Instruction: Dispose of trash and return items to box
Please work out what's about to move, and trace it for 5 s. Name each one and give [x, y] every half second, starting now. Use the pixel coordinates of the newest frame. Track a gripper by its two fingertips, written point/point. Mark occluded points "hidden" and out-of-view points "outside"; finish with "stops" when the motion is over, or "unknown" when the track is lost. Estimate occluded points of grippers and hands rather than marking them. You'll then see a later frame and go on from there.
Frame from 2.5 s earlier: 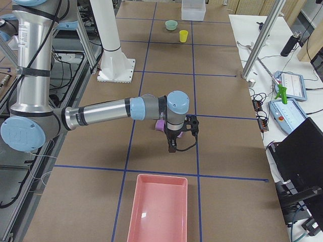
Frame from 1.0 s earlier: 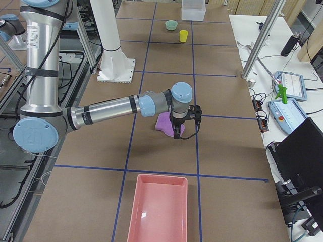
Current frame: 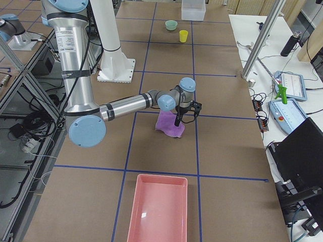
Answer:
purple cloth: [170, 124] [170, 124] [172, 123] [178, 121] [183, 122] [179, 138] [174, 151] [169, 162] [166, 173] [162, 188] [159, 208]
robot's left gripper: [174, 0]/[173, 4] [174, 0]/[173, 4] [174, 0]/[173, 4] [176, 1]/[176, 5] [180, 12]/[180, 16] [182, 23]/[183, 27] [183, 27]/[184, 32] [182, 30]/[183, 35] [182, 33]/[182, 35] [182, 35]/[182, 35] [184, 30]/[184, 30]
robot's right gripper: [181, 116]/[177, 127] [178, 117]/[174, 128] [176, 122]/[175, 126] [183, 116]/[183, 117] [186, 114]/[186, 115] [183, 129]/[183, 130] [175, 141]/[175, 143] [172, 151]/[172, 153] [168, 163]/[168, 164] [163, 177]/[163, 178] [159, 198]/[159, 199]

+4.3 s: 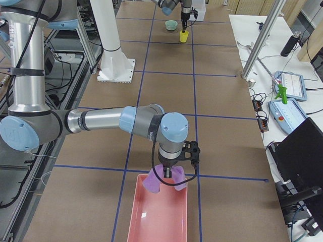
purple cloth: [164, 178] [160, 199] [158, 213] [158, 215] [159, 217] stops
yellow cup: [184, 36] [186, 32] [187, 27] [189, 16] [191, 6] [192, 2] [192, 3] [191, 5] [190, 9] [190, 12] [190, 12]
robot's left gripper: [182, 35]/[182, 35] [183, 33]/[183, 33] [186, 28]/[186, 28] [189, 19]/[189, 19] [191, 3]/[191, 3] outside [190, 1]/[190, 1] [190, 8]/[190, 8] [189, 10]/[189, 11] [192, 2]/[192, 5] [185, 6]/[185, 8]
robot's right gripper: [166, 170]/[166, 172] [160, 187]/[160, 188] [158, 206]/[158, 207] [157, 203]/[157, 215] [165, 188]/[168, 209] [174, 171]/[177, 191] [177, 161]/[179, 181] [180, 149]/[182, 168] [180, 147]/[182, 165] [180, 147]/[182, 165] [180, 144]/[181, 162]

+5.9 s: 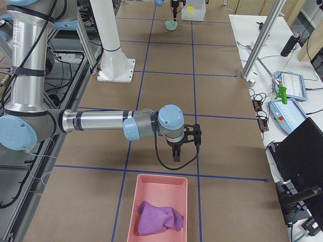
pale green bowl: [171, 25] [172, 25] [174, 25] [178, 19] [184, 10] [190, 0] [191, 0] [192, 0] [191, 2] [189, 7] [189, 7]
robot's left gripper: [174, 21]/[174, 23] [173, 23]/[173, 26] [173, 25]/[173, 25] [176, 19]/[176, 19] [188, 3]/[188, 3] outside outside [188, 1]/[189, 1] [187, 1]/[188, 2] outside/[190, 0] outside
robot's right gripper: [177, 140]/[178, 158] [177, 140]/[178, 158] [177, 140]/[177, 157] [177, 140]/[177, 157] [177, 139]/[177, 157] [177, 139]/[177, 157] [177, 139]/[178, 156] [177, 138]/[177, 156] [177, 139]/[177, 156] [177, 138]/[178, 155] [184, 139]/[185, 156]

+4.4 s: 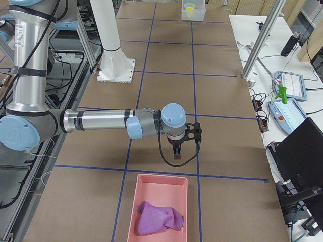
robot's left gripper: outside/[190, 1] outside outside outside outside outside outside outside outside/[181, 3] stops
robot's right gripper: [177, 138]/[178, 155] [182, 138]/[184, 155] [181, 139]/[184, 156] [179, 139]/[182, 156] [177, 139]/[180, 156] [170, 140]/[172, 157] [168, 138]/[169, 156] [169, 138]/[170, 155] [171, 133]/[173, 149] stops

